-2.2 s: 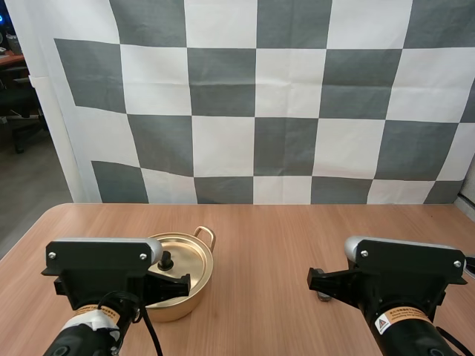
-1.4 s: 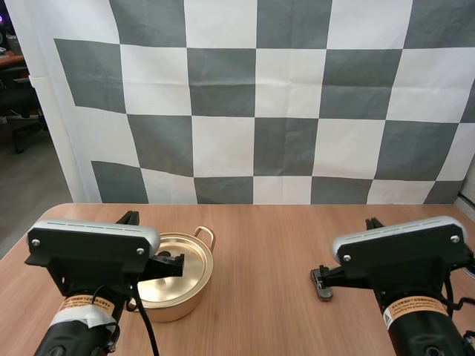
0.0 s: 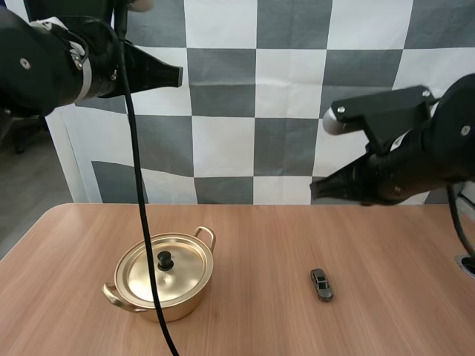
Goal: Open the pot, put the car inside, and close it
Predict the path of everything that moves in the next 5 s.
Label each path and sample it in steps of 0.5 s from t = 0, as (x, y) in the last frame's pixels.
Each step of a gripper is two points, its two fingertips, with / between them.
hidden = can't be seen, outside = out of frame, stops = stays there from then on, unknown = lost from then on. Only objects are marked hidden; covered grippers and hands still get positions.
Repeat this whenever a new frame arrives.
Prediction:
robot's left gripper: (134, 61)/(134, 61) (154, 218)/(154, 218) (147, 250)/(147, 250) (120, 236)/(159, 252) (130, 231)/(171, 246) (139, 220)/(178, 233) (146, 231)/(181, 243) (154, 255)/(186, 264) (150, 245)/(185, 256) (151, 258)/(185, 268) (158, 259)/(180, 265)
robot's right gripper: (352, 192)/(352, 192) (320, 218)/(320, 218) (329, 214)/(329, 214) (328, 213)/(328, 213) (328, 215)/(328, 215) (326, 223)/(326, 223) stops

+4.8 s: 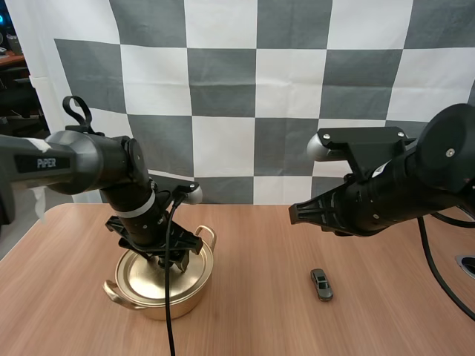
gold lid with black knob: (164, 268) (166, 266) (164, 253) (164, 162) (133, 78) (108, 77) stops
robot's left gripper: (152, 258)/(186, 268) (162, 260)/(176, 264) (161, 247)/(175, 250) (157, 163)/(173, 166) (108, 63)/(134, 73) (92, 64)/(119, 74) stops
robot's right gripper: (325, 225)/(325, 225) (324, 225)/(324, 225) (324, 225)/(324, 225) (336, 218)/(336, 218) (346, 230)/(346, 229) (323, 241)/(364, 238) (323, 242)/(362, 234) (310, 260)/(347, 253) (308, 273)/(343, 267) (308, 285)/(341, 278) (307, 294)/(338, 286)

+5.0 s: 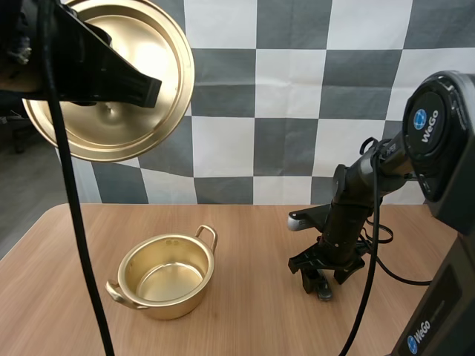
gold lid with black knob: (108, 77) (109, 77) (80, 68) (24, 63) (4, 73) (1, 85) (1, 88) (1, 88) (1, 88) (1, 88) (6, 95)
dark gray toy car: (321, 285) (328, 284) (302, 236) (259, 221) (215, 220) (188, 235) (178, 259) (166, 273) (161, 276) stops
robot's left gripper: (93, 65)/(119, 75) (92, 65)/(119, 75) (73, 57)/(103, 68) outside/(16, 53) outside outside outside stops
robot's right gripper: (307, 294)/(338, 286) (315, 290)/(329, 285) (296, 240)/(310, 236) (248, 210)/(261, 205) (196, 239)/(208, 232) (175, 231)/(186, 227) (162, 260)/(173, 254) (150, 269)/(161, 263) (150, 282)/(161, 274) (150, 278)/(162, 271) (144, 281)/(168, 268)

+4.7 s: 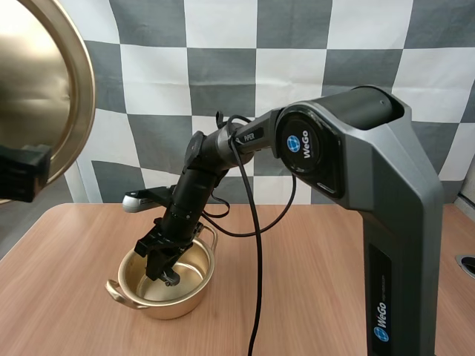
gold lid with black knob: (1, 88) (8, 101) (15, 114) (42, 137) (130, 192) (147, 219) (157, 248) (163, 262) (163, 265) stops
dark gray toy car: (164, 273) (161, 280) (157, 287) (154, 293) (154, 293) (154, 293) (154, 293) hidden hidden hidden hidden
robot's left gripper: outside outside outside (29, 149)/(60, 159) (127, 180)/(146, 186) (141, 206)/(156, 211) (152, 236)/(166, 240) (159, 249)/(173, 252) (159, 252)/(172, 256) (159, 252)/(173, 255) (152, 253)/(180, 263)
robot's right gripper: (150, 277)/(163, 270) (142, 280)/(166, 268) (136, 243)/(162, 228) (163, 161)/(193, 142) (277, 67)/(320, 45) (350, 6)/outside outside stops

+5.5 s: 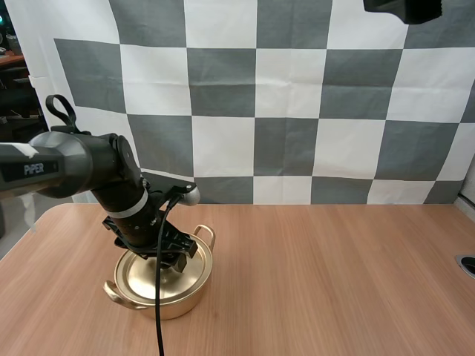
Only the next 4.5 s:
robot's left gripper: (150, 253)/(183, 266) (149, 213)/(177, 224) (141, 136)/(141, 136) (106, 72)/(106, 72) (106, 109)/(106, 109) (132, 201)/(132, 201) (145, 252)/(145, 252) stops
robot's right gripper: outside outside (389, 7)/outside (421, 101)/(422, 101) (367, 160)/(367, 160) (332, 210)/(332, 210) (333, 215)/(333, 215) (341, 232)/(341, 232) (357, 225)/(357, 225) (341, 254)/(342, 254)

